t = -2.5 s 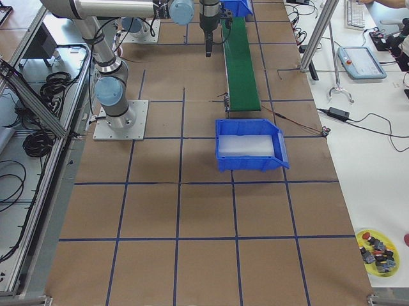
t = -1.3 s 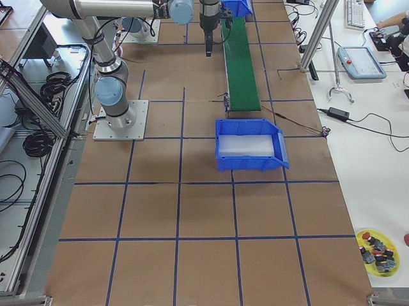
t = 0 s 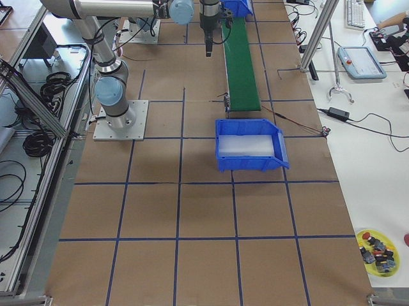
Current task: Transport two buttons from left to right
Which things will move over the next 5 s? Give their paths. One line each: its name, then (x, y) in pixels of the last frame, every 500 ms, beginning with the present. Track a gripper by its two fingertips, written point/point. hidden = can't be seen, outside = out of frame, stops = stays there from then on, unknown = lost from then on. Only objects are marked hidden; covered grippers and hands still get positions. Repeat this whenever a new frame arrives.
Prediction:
robot's left gripper: outside outside outside outside/(216, 3) (215, 3)/(215, 10) (215, 5)/(215, 11) (215, 7)/(216, 10) outside/(219, 1) outside outside (231, 0)/(232, 4)

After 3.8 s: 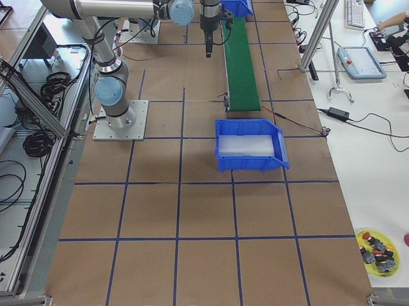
yellow-capped push button: hidden hidden hidden (233, 11) (234, 16) (234, 20) (235, 24) (236, 27) (236, 29) (236, 31) (236, 34)
robot's left gripper: outside outside outside (233, 10)/(235, 13) (232, 19)/(233, 22) (232, 21)/(234, 25) (237, 9)/(239, 17) outside/(242, 1) outside outside outside

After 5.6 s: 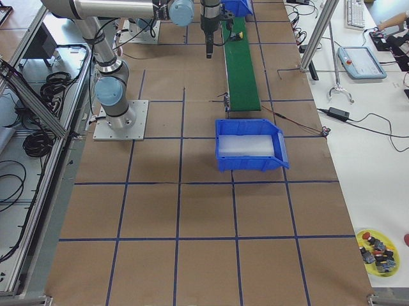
yellow-capped push button: (236, 36) (237, 39) (237, 41) (237, 43) (238, 45) (238, 48) (238, 50) (238, 52) (239, 55) (239, 57) (239, 59)
robot's left gripper: outside/(229, 0) (227, 0)/(229, 7) (228, 4)/(229, 10) (229, 5)/(230, 10) (230, 3)/(230, 6) outside outside outside outside/(236, 1) (233, 5)/(233, 8) (231, 14)/(231, 17)

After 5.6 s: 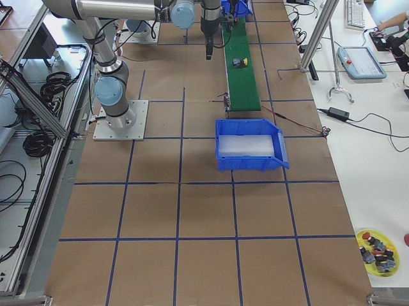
yellow-capped push button: (240, 62) (240, 65) (240, 68) (241, 71) (241, 74) (242, 77) (242, 79) (242, 82) (246, 89) (250, 98) (244, 125)
red-capped push button: (233, 18) hidden hidden hidden hidden hidden hidden hidden hidden hidden (236, 39)
robot's left gripper: (231, 20)/(231, 23) (233, 19)/(232, 23) (234, 15)/(233, 21) (237, 4)/(236, 11) outside/(233, 3) outside stops
robot's right gripper: (208, 47)/(209, 59) (212, 50)/(213, 62) (230, 51)/(232, 63) (247, 55)/(249, 67) (248, 55)/(250, 69) (244, 65)/(245, 78) (243, 71)/(244, 83) (241, 79)/(242, 85) (244, 81)/(245, 86) (248, 97)/(250, 103) (242, 123)/(244, 130)

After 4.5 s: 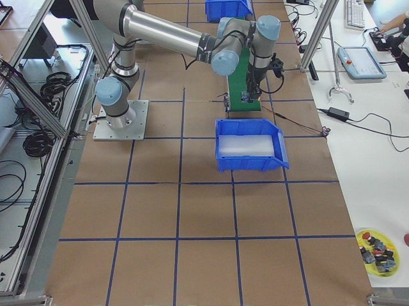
yellow-capped push button: (250, 97) (244, 123) (237, 139) (232, 147) stops
red-capped push button: hidden (236, 39) (237, 41) (237, 43) (237, 46) (238, 48) hidden hidden (239, 56) (239, 59) (240, 61)
robot's right gripper: (249, 95)/(251, 101) (242, 122)/(245, 129) (235, 140)/(238, 147) (229, 145)/(231, 152) (229, 144)/(231, 153) (234, 137)/(240, 153) (248, 114)/(256, 129) (245, 78)/(247, 93) (236, 52)/(238, 64) (227, 48)/(227, 59) (227, 52)/(226, 64)

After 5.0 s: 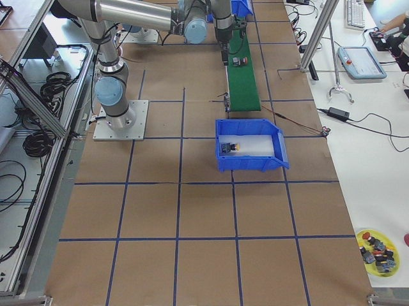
red-capped push button: (240, 61) (240, 64) (241, 67) (241, 69) (241, 72) (242, 75) (242, 78) (243, 80) (250, 89) (258, 97) (265, 105)
robot's right gripper: (227, 52)/(227, 65) (232, 59)/(231, 72) (238, 59)/(237, 72) (243, 63)/(243, 76) (245, 66)/(244, 79) (243, 66)/(243, 78) (242, 69)/(242, 82) (242, 73)/(242, 85) (243, 80)/(243, 85) (252, 77)/(253, 83) (265, 102)/(266, 109)

